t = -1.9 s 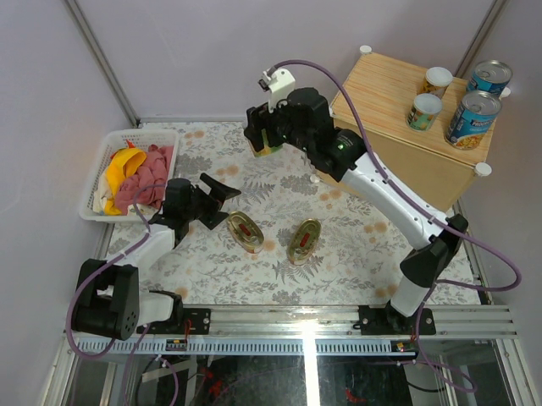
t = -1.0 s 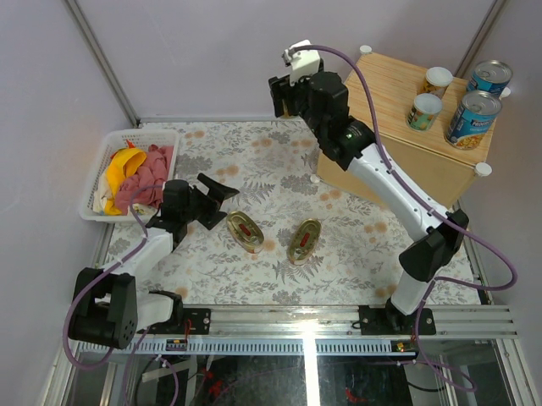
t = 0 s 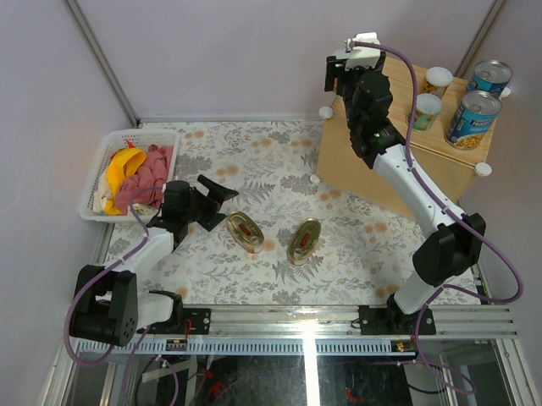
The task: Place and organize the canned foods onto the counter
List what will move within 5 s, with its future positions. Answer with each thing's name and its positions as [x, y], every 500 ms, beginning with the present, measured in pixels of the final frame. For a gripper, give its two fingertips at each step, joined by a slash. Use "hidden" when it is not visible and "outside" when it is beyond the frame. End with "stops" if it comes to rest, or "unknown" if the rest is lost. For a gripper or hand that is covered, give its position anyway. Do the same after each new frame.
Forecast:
green and yellow can with white lid: [346, 74] [356, 68] [366, 70] [377, 72] [382, 72] [384, 72] stops
robot's right gripper: [333, 62]/[362, 59] [343, 51]/[373, 51] [351, 60]/[378, 61] [365, 60]/[391, 64] [374, 57]/[398, 65] [373, 58]/[399, 67] [372, 58]/[402, 69] [361, 64]/[391, 74] [364, 73]/[366, 74] [367, 65]/[367, 65] [371, 67]/[371, 67]

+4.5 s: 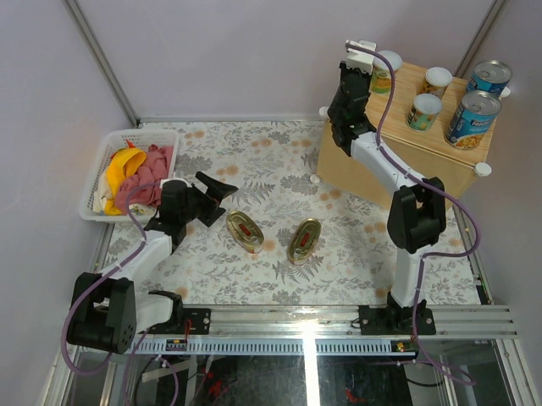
robot's left gripper: [224, 208]/[235, 187] [225, 208]/[235, 187] [225, 208]/[235, 187] [222, 211]/[233, 189] [217, 211]/[229, 189] [226, 205]/[244, 190] [229, 206]/[250, 194] [228, 207]/[249, 196] [228, 208]/[250, 198] [229, 212]/[250, 202] [230, 218]/[251, 209]
robot's right gripper: [367, 65]/[367, 65] [371, 67]/[371, 67] [374, 67]/[374, 67] [337, 58]/[355, 58] [284, 89]/[314, 82] [293, 186]/[317, 181] [296, 213]/[321, 216] [296, 224]/[322, 231] [295, 227]/[322, 236] [295, 230]/[321, 239] [297, 233]/[317, 242]

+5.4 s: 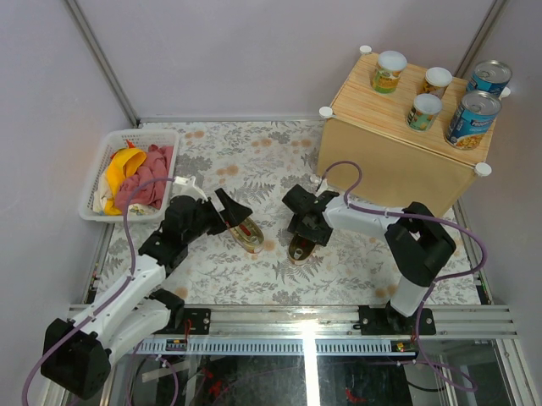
oval gold tin: [304, 242] [291, 223] [280, 213] [273, 208] [269, 203] [269, 202] [269, 201] [270, 199] [271, 197] [273, 195] [289, 170]
robot's left gripper: [231, 218]/[251, 210] [236, 221]/[254, 215] [245, 221]/[261, 217] [251, 221]/[265, 218] [254, 220]/[267, 216] [259, 215]/[265, 212] [260, 215]/[265, 212] [263, 211]/[267, 208] [264, 208]/[268, 205] [266, 207]/[270, 204] [271, 194]/[274, 191]
robot's right gripper: [296, 233]/[317, 242] [283, 215]/[304, 224] [271, 203]/[293, 212] [262, 198]/[284, 206] [258, 197]/[281, 205] [257, 194]/[280, 202] [257, 194]/[281, 202] [257, 190]/[282, 194] [259, 187]/[283, 191] [261, 183]/[290, 187] [263, 169]/[294, 172]

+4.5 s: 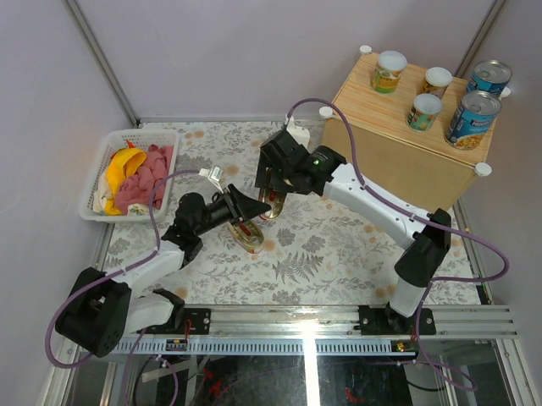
oval gold tin: [274, 195] [290, 168] [307, 142] [324, 118] [337, 111] [345, 106] stops
robot's left gripper: [266, 207]/[270, 204] [271, 192]/[275, 189] [288, 157]/[290, 153] [313, 129]/[315, 122] [330, 125]/[334, 117] [335, 116]/[339, 107] [335, 119]/[340, 109] [336, 116]/[340, 106] [336, 117]/[340, 105] [336, 117]/[341, 102] [329, 117]/[333, 105]
robot's right gripper: [261, 183]/[290, 187] [263, 168]/[294, 170] [280, 130]/[314, 132] [318, 94]/[352, 101] [326, 96]/[359, 103] [330, 105]/[357, 109] [341, 115]/[341, 115] [336, 124]/[336, 124] [334, 125]/[334, 125] [338, 123]/[338, 123] [344, 125]/[344, 125]

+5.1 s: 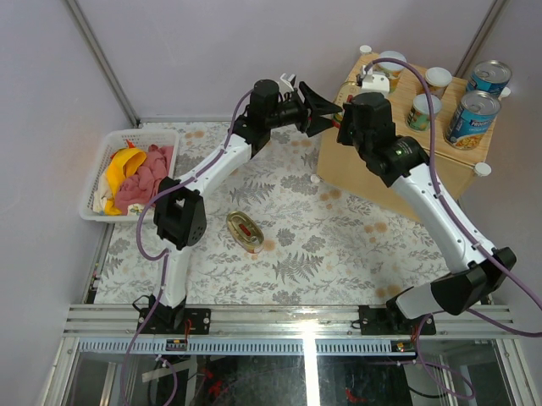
robot's left gripper: [328, 117]/[333, 104] [328, 116]/[332, 101] [325, 121]/[330, 105] [321, 118]/[326, 101] [309, 121]/[314, 103] [271, 140]/[276, 122] [231, 183]/[238, 162] [214, 209]/[220, 186] [210, 220]/[215, 196] [212, 222]/[217, 198] [212, 230]/[217, 206]
robot's right gripper: [345, 125]/[345, 125] [340, 129]/[340, 129] [341, 122]/[341, 122] [341, 122]/[341, 122] [338, 121]/[338, 121] [320, 124]/[324, 124] [270, 183]/[291, 172] [257, 230]/[278, 213] [255, 250]/[274, 231] [251, 251]/[271, 232] [248, 250]/[268, 231]

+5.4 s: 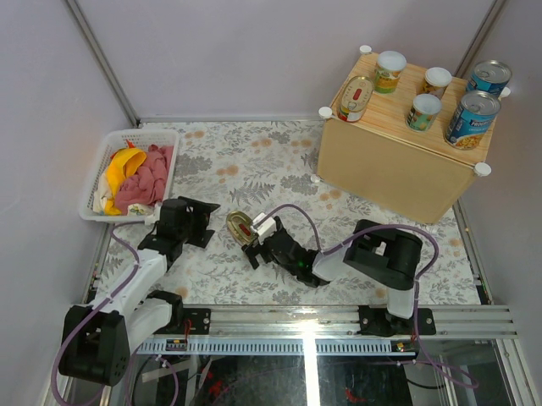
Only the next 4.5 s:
oval gold tin: [245, 232] [245, 232] [244, 231] [243, 231] [244, 223] [245, 216] [251, 181] [268, 141] [289, 107] [337, 94]
robot's left gripper: [212, 229]/[216, 205] [214, 230]/[216, 206] [214, 230]/[216, 206] [215, 229]/[216, 205] [215, 225]/[214, 202] [213, 222]/[211, 199] [212, 221]/[210, 197] [216, 219]/[215, 195] [219, 212]/[218, 188] [221, 206]/[221, 182]
robot's right gripper: [244, 249]/[264, 230] [242, 247]/[261, 229] [237, 243]/[255, 226] [238, 241]/[254, 227] [240, 238]/[256, 223] [242, 230]/[259, 214] [243, 200]/[265, 185] [255, 152]/[284, 144] [272, 125]/[303, 122] [321, 104]/[352, 107]

